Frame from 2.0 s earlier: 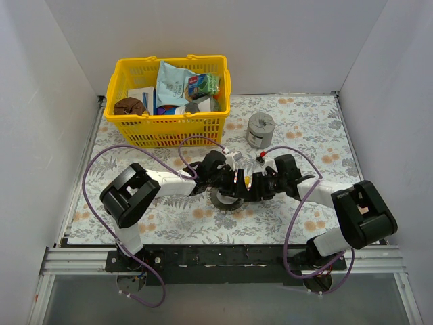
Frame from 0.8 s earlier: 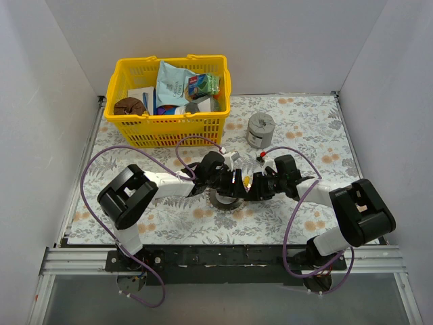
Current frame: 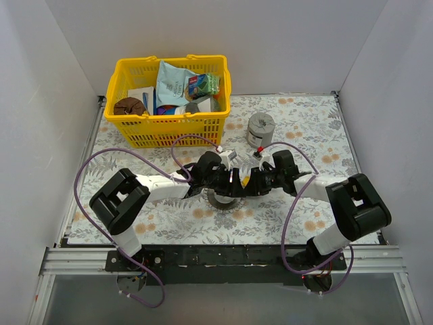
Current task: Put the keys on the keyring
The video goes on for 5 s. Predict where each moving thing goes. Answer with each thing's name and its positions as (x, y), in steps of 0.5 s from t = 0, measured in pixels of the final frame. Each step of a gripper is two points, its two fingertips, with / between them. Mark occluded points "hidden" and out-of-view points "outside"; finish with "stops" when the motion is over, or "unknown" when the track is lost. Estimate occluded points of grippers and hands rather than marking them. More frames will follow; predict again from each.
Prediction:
large metal keyring disc with tagged keys: (223, 196) (223, 196) (224, 196) (223, 196) (223, 196) (222, 195) (222, 194) (224, 189) (228, 182) (232, 181) (234, 182)
robot's left gripper: (238, 194)/(246, 195) (237, 193)/(245, 195) (236, 191)/(245, 193) (235, 192)/(244, 194) (235, 192)/(244, 194) (235, 192)/(244, 194) (234, 193)/(243, 194) (233, 185)/(242, 186) (223, 170)/(230, 171) (223, 163)/(228, 166) (225, 173)/(229, 177)
robot's right gripper: (241, 193)/(243, 193) (240, 188)/(242, 187) (243, 191)/(248, 189) (243, 197)/(247, 196) (241, 196)/(243, 196) (240, 195)/(241, 194) (240, 193)/(240, 193) (238, 180)/(238, 180) (236, 166)/(236, 166) (234, 161)/(234, 161) (234, 168)/(234, 168)

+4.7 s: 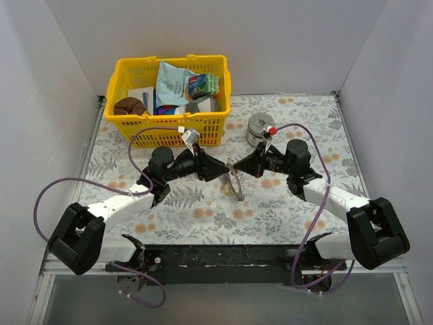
large metal keyring disc with tagged keys: (234, 181) (234, 183) (233, 185) (233, 186) (234, 187) (234, 188) (234, 194) (237, 198) (237, 200) (234, 203) (226, 207)
robot's left gripper: (225, 164)/(229, 168) (224, 176)/(227, 181) (225, 173)/(227, 179) (228, 171)/(229, 177) (231, 170)/(232, 174) (234, 171)/(234, 173) (233, 170)/(234, 171) (229, 171)/(230, 172) (224, 179)/(229, 183) (218, 182)/(227, 186) (217, 182)/(226, 185)
robot's right gripper: (234, 164)/(234, 164) (233, 168)/(233, 168) (233, 169)/(233, 169) (233, 169)/(233, 169) (233, 169)/(233, 169) (233, 169)/(233, 169) (233, 169)/(234, 165) (234, 172)/(236, 165) (247, 177)/(255, 175) (251, 194)/(258, 193) (240, 210)/(245, 208)

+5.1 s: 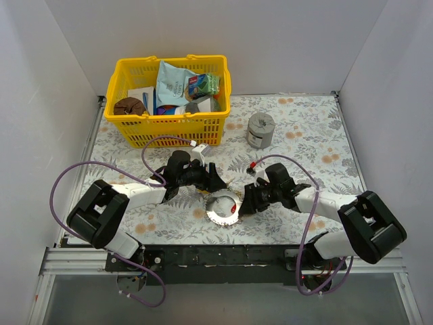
robot's left gripper: (217, 182)/(226, 185) (216, 182)/(226, 186) (214, 183)/(224, 186) (210, 185)/(220, 188) (213, 187)/(221, 189) (215, 190)/(223, 191) (212, 191)/(221, 192) (207, 191)/(216, 192) (195, 195)/(205, 196) (193, 184)/(207, 185) (187, 163)/(209, 163)
robot's right gripper: (238, 212)/(244, 209) (237, 190)/(244, 186) (239, 188)/(244, 186) (239, 202)/(242, 200) (244, 217)/(244, 217) (242, 226)/(242, 226) (238, 214)/(238, 214) (234, 202)/(234, 202) (237, 189)/(237, 189) (220, 201)/(220, 201) (224, 210)/(224, 210)

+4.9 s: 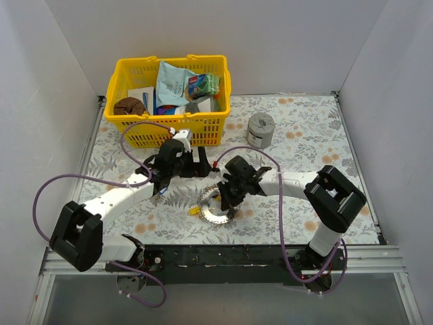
large metal keyring disc with tagged keys: (219, 206) (228, 204) (238, 202) (242, 201) (242, 201) (242, 201) (241, 200) (239, 198) (233, 198) (227, 199) (220, 197)
robot's left gripper: (190, 168)/(211, 168) (186, 163)/(207, 162) (190, 169)/(210, 168) (192, 169)/(212, 168) (194, 169)/(213, 169) (194, 172)/(213, 172) (196, 173)/(214, 173) (195, 173)/(213, 174) (199, 166)/(214, 176) (210, 168)/(218, 183) (211, 177)/(214, 188)
robot's right gripper: (222, 209)/(222, 209) (235, 210)/(235, 210) (247, 197)/(247, 197) (234, 186)/(235, 184) (223, 186)/(228, 181) (224, 189)/(228, 184) (225, 187)/(226, 186) (224, 184)/(224, 184) (221, 175)/(221, 175) (218, 180)/(218, 180) (218, 186)/(218, 186)

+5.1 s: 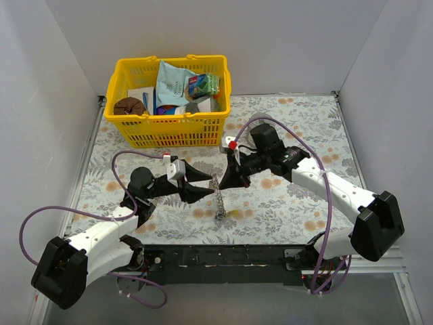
large metal keyring disc with tagged keys: (218, 196) (220, 200) (227, 196) (223, 193) (218, 189) (213, 185) (195, 176) (180, 168) (180, 164) (176, 141) (169, 130)
robot's left gripper: (212, 178)/(214, 189) (218, 184)/(219, 193) (220, 189)/(220, 190) (218, 192)/(218, 194) (214, 186)/(214, 187) (210, 173)/(210, 175) (196, 157)/(197, 158) (178, 154)/(178, 155) (174, 148)/(174, 148) (169, 124)/(170, 125) (164, 114)/(165, 115)
robot's right gripper: (219, 187)/(219, 187) (219, 188)/(219, 188) (219, 189)/(219, 189) (221, 177)/(222, 168) (223, 176)/(224, 166) (224, 176)/(226, 164) (224, 180)/(227, 164) (221, 183)/(225, 168) (208, 199)/(211, 186) (199, 205)/(203, 192) (177, 204)/(180, 192)

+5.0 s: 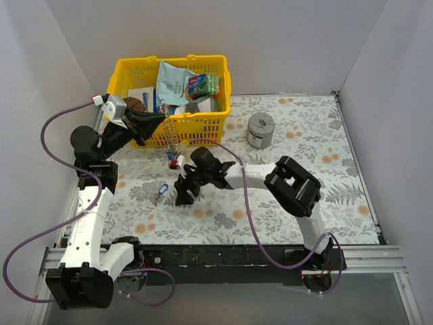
large metal keyring disc with tagged keys: (168, 129) (167, 130) (168, 129) (171, 133) (172, 138) (180, 151) (191, 172) (203, 194) (205, 195) stops
key with blue tag: (160, 193) (160, 193) (160, 193) (169, 195) (193, 200) (212, 200) (225, 201) (238, 201) stops
robot's left gripper: (164, 114)/(164, 115) (163, 111)/(164, 112) (164, 112)/(165, 113) (165, 114)/(166, 115) (166, 118)/(167, 120) (180, 137)/(180, 139) (203, 173)/(203, 174) (205, 186)/(205, 186) stops
robot's right gripper: (176, 203)/(179, 191) (164, 195)/(167, 184) (153, 194)/(156, 186) (161, 195)/(161, 195) (187, 197)/(187, 197) (213, 193)/(213, 193) (236, 192)/(236, 192) (242, 193)/(247, 191) (242, 199)/(251, 192) (240, 200)/(246, 195) (242, 199)/(243, 198)

